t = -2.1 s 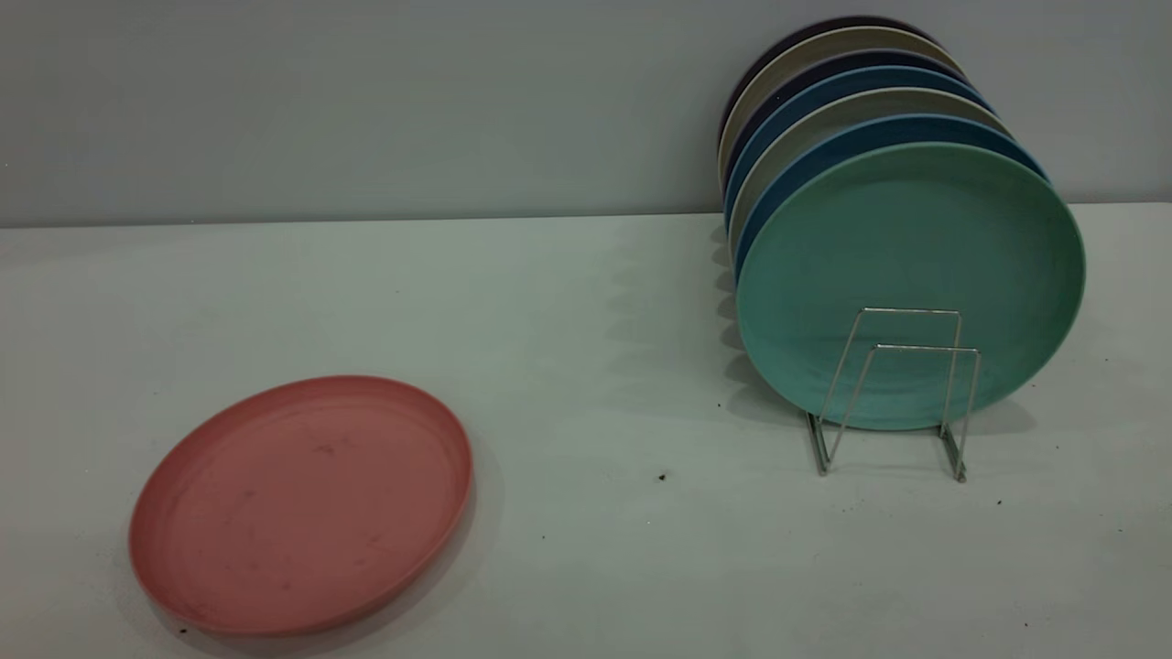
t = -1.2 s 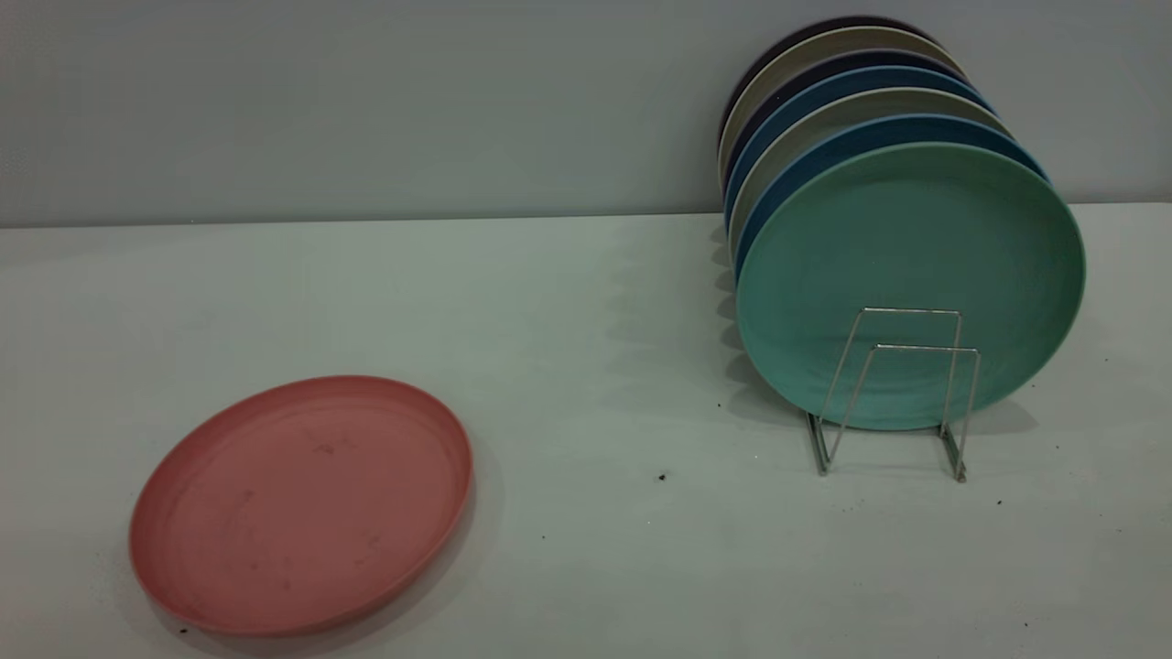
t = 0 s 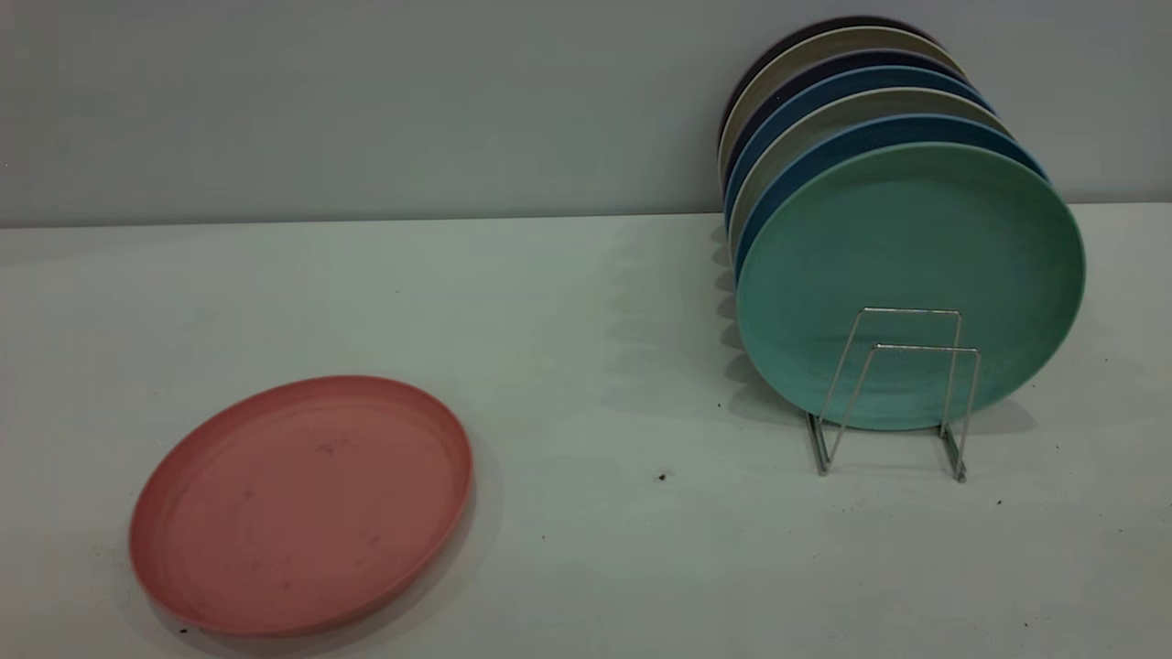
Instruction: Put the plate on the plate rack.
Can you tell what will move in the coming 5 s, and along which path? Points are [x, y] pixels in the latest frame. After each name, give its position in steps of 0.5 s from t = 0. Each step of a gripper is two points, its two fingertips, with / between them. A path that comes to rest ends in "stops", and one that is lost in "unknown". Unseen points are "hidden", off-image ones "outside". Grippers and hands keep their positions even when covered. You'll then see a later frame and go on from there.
robot's left gripper: outside outside outside outside [25, 444]/[105, 423] [46, 487]/[114, 450] [35, 479]/[99, 439] [30, 479]/[95, 438] [37, 513]/[103, 473] [66, 526]/[128, 486] [116, 553]/[171, 510]

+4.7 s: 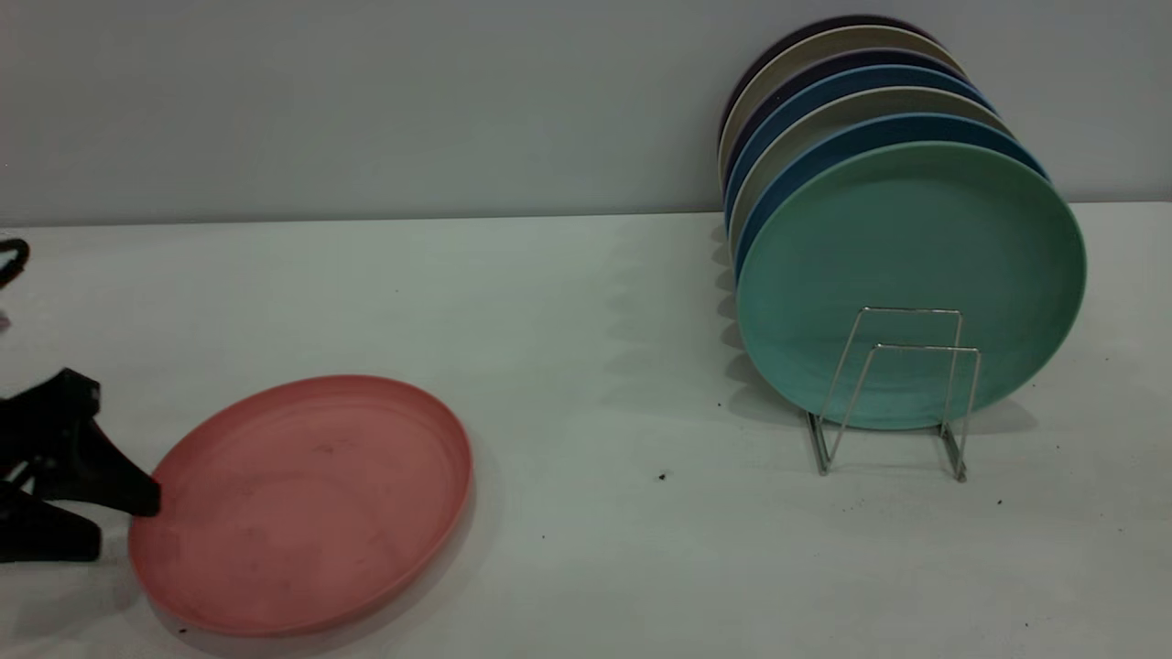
pink plate: [300, 505] [306, 504] [312, 505] [324, 437] [390, 395] [485, 394] [565, 425] [678, 398] [799, 390] [919, 385] [998, 321]
robot's left gripper: [90, 536]/[148, 494] [134, 554]/[183, 512] [172, 552]/[174, 550] [155, 442]/[156, 441] [246, 382]/[247, 382] [335, 378]/[336, 377] [405, 401]/[406, 400] [497, 368]/[498, 367] [516, 360]/[523, 357] [317, 283]/[336, 242] [285, 284]/[305, 242]
robot's right gripper: outside outside outside outside [957, 256]/[990, 284] [783, 290]/[821, 311] [759, 325]/[797, 343] [756, 349]/[796, 370] [781, 372]/[791, 376] [963, 340]/[972, 340] [1078, 261]/[1084, 246]

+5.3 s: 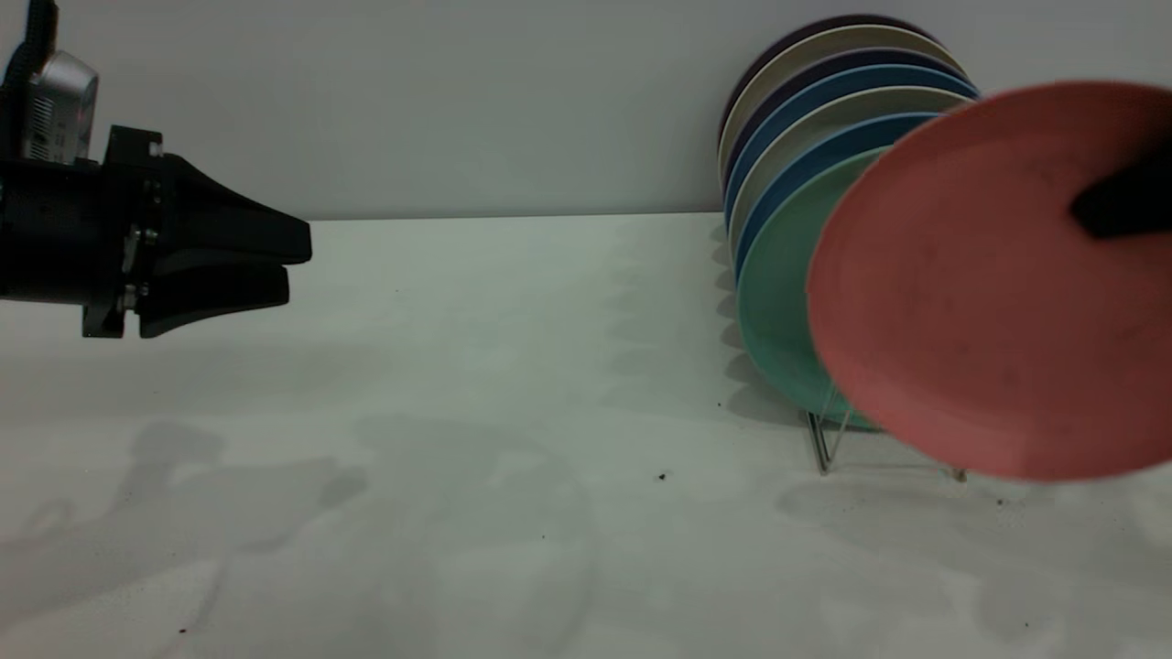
pink plate: [1038, 280] [1006, 185] [970, 181] [976, 209] [949, 178] [954, 235] [927, 244] [916, 254] [923, 283] [928, 321] [928, 322]
robot's left gripper: [285, 284]/[305, 242] [285, 286]/[305, 245] [280, 302]/[303, 263] [280, 302]/[303, 264] [279, 303]/[302, 265] [279, 304]/[302, 266] [275, 308]/[300, 271] [275, 309]/[299, 272] [274, 309]/[299, 272] [271, 314]/[297, 276] [93, 288]/[148, 264]
robot's right gripper: [1090, 217]/[1093, 201] [1027, 99]/[1028, 81] [1003, 98]/[1003, 79] [995, 147]/[994, 129] [967, 111]/[972, 91] [965, 115]/[972, 88] [944, 129]/[948, 99] [949, 146]/[952, 117] [947, 161]/[953, 120] [984, 50]/[1010, 21] outside

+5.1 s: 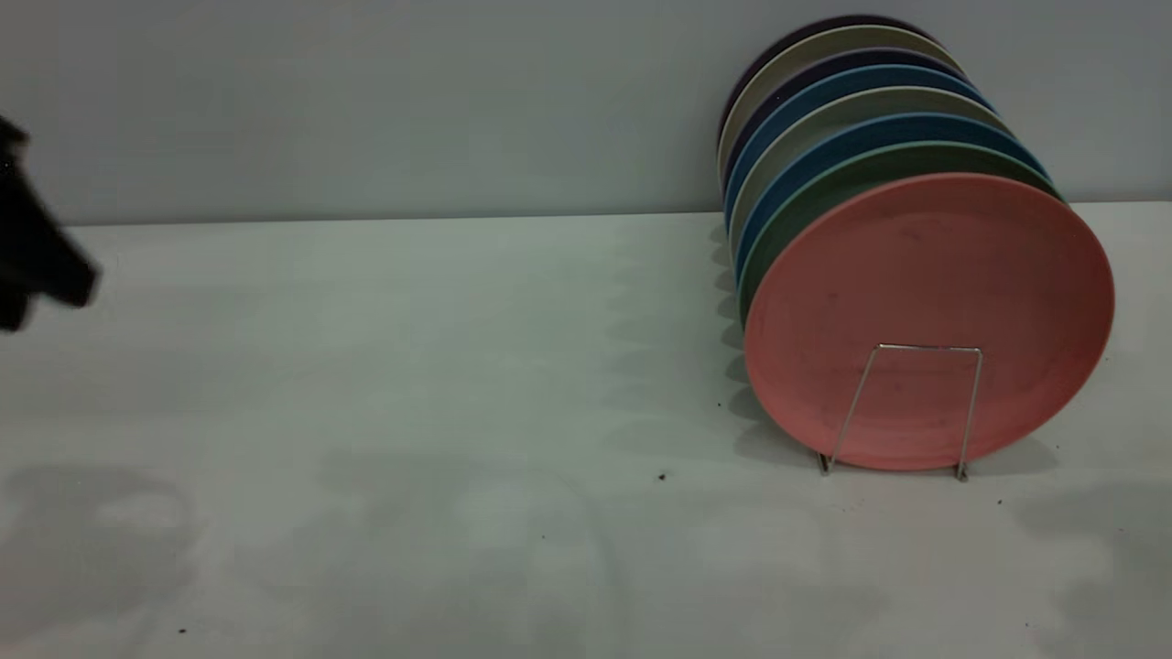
robot's left gripper: [32, 298]/[94, 275] outside outside outside outside outside outside outside outside outside outside

